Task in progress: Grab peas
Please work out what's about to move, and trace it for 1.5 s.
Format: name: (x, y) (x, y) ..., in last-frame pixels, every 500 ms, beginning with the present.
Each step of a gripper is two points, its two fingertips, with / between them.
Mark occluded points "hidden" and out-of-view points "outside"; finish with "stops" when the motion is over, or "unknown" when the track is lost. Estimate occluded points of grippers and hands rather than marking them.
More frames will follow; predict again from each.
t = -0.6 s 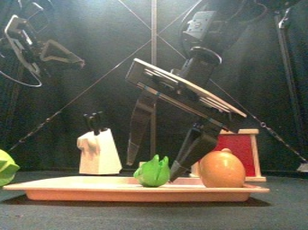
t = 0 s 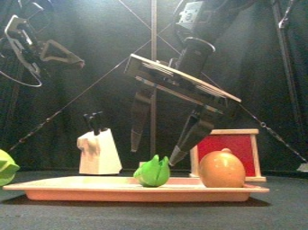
robot's right gripper: (140, 133)/(179, 147) (136, 136)/(175, 150) (137, 151)/(177, 165) (143, 154)/(173, 164)

